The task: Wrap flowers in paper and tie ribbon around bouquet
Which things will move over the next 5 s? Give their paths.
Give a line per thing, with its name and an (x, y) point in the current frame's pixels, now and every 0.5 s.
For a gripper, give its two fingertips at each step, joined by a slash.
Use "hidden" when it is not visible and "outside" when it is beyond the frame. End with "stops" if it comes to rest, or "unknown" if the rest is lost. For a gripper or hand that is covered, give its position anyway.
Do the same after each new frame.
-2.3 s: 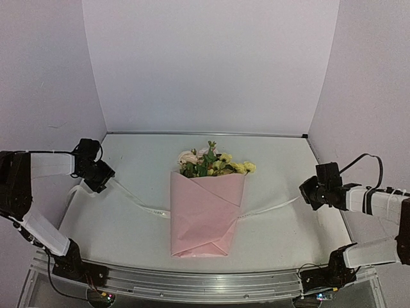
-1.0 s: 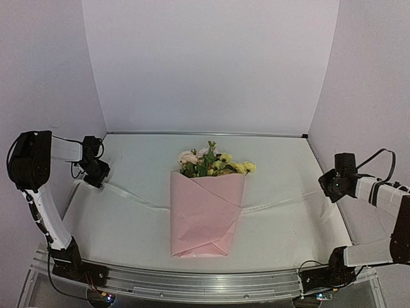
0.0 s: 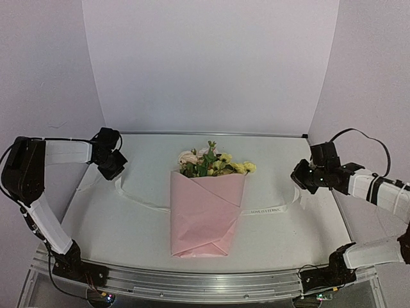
white printed ribbon: (205, 204) (208, 200) (217, 197) (234, 203) (228, 210) (224, 208) (215, 211) (211, 214) stops
left gripper: (124, 169)/(122, 171) (132, 156)/(131, 159) (176, 158)/(174, 160) (246, 201)/(244, 205) (254, 228)/(252, 230) (215, 189)/(213, 192) (161, 166)/(159, 170) (164, 174)/(162, 177) (181, 188)/(180, 191) (186, 186)/(184, 189) (185, 184)/(183, 188)
right gripper: (291, 177)/(293, 180) (286, 163)/(288, 165) (274, 162)/(275, 165) (274, 158)/(276, 161) (258, 155)/(260, 157) (230, 153)/(232, 156) (186, 182)/(187, 185) (182, 201)/(185, 204) (236, 204)/(240, 209) (245, 217)/(248, 221) (249, 221)/(252, 225)

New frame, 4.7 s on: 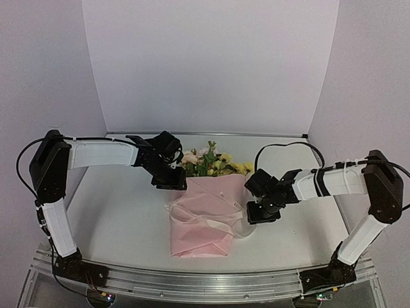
left gripper: (187, 187)/(185, 190) (183, 182)/(182, 186) (180, 178)/(178, 181) (179, 183)/(177, 186) (182, 194)/(180, 197) (178, 194)/(176, 197) (177, 195)/(175, 198) (179, 195)/(177, 199) (177, 195)/(175, 199) (171, 195)/(169, 198) (167, 194)/(165, 197)
right gripper: (247, 221)/(250, 225) (250, 222)/(253, 226) (253, 224)/(256, 227) (260, 225)/(262, 228) (265, 219)/(268, 222) (263, 208)/(265, 211) (266, 204)/(269, 208) (233, 200)/(236, 204) (207, 197)/(210, 201) (192, 195)/(197, 200) (181, 195)/(186, 200)

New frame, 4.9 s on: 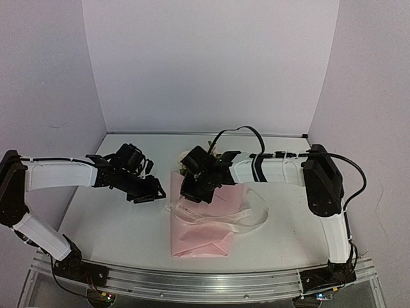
left gripper: (166, 194)/(165, 198) (170, 193)/(169, 197) (175, 192)/(173, 196) (176, 190)/(174, 193) (174, 190)/(173, 193) (175, 191)/(173, 194) (177, 189)/(175, 192) (177, 188)/(176, 191) (177, 187)/(176, 190) (178, 185)/(176, 189) (181, 183)/(179, 186)
right gripper: (181, 194)/(186, 199) (182, 202)/(186, 206) (184, 210)/(186, 213) (179, 224)/(181, 227) (180, 229)/(182, 232) (187, 220)/(190, 223) (189, 208)/(195, 210) (191, 201)/(198, 203) (193, 196)/(199, 198) (191, 193)/(196, 196) (190, 187)/(193, 190)

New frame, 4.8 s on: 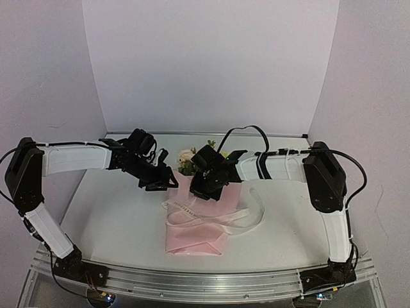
white printed ribbon: (211, 215) (211, 213) (211, 212) (211, 211) (211, 210) (211, 209) (211, 209) (211, 209) (211, 209) (211, 209) (209, 207)
left gripper: (179, 184)/(177, 187) (186, 181)/(184, 184) (191, 179)/(190, 182) (194, 179)/(193, 183) (196, 181)/(195, 185) (196, 183)/(195, 187) (194, 183)/(192, 186) (191, 182)/(189, 185) (188, 181)/(187, 184) (187, 179)/(185, 182) (180, 180)/(178, 183)
right gripper: (190, 192)/(193, 195) (189, 178)/(192, 181) (185, 164)/(188, 167) (183, 160)/(185, 163) (183, 148)/(185, 150) (186, 143)/(188, 146) (204, 170)/(209, 174) (222, 196)/(229, 202) (237, 220)/(246, 227) (236, 221)/(243, 230) (243, 214)/(246, 219)

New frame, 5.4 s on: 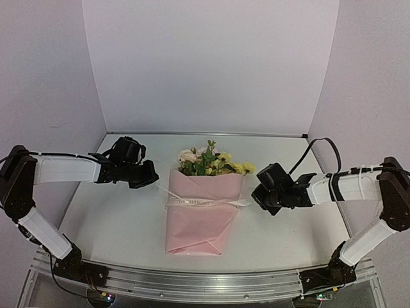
left gripper: (159, 176)/(158, 180) (162, 191)/(161, 194) (163, 191)/(162, 193) (163, 190)/(162, 193) (161, 187)/(160, 190) (159, 187)/(158, 191) (158, 189)/(157, 193) (157, 188)/(156, 192) (157, 188)/(155, 191) (156, 187)/(154, 190) (152, 188)/(150, 190)
right gripper: (251, 195)/(254, 199) (249, 198)/(253, 203) (240, 200)/(245, 209) (238, 204)/(242, 212) (243, 206)/(245, 211) (243, 203)/(245, 208) (240, 204)/(245, 214) (241, 206)/(245, 214) (242, 207)/(244, 214) (242, 209)/(244, 214) (245, 204)/(247, 207)

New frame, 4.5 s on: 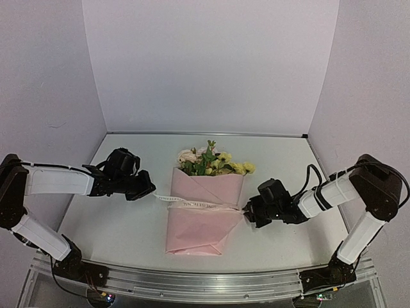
left gripper: (156, 187)/(154, 190) (152, 188)/(150, 190) (135, 191)/(134, 193) (116, 193)/(115, 196) (106, 191)/(105, 194) (104, 191)/(101, 197) (102, 190)/(98, 200) (101, 188)/(95, 202) (110, 178)/(101, 199) (148, 186)/(137, 205) (170, 190)/(163, 211)
right gripper: (242, 209)/(244, 214) (245, 204)/(247, 207) (261, 200)/(262, 203) (279, 199)/(281, 202) (290, 203)/(291, 206) (291, 202)/(294, 208) (292, 201)/(298, 210) (293, 198)/(301, 212) (291, 189)/(301, 212) (253, 183)/(269, 200) (245, 197)/(254, 219)

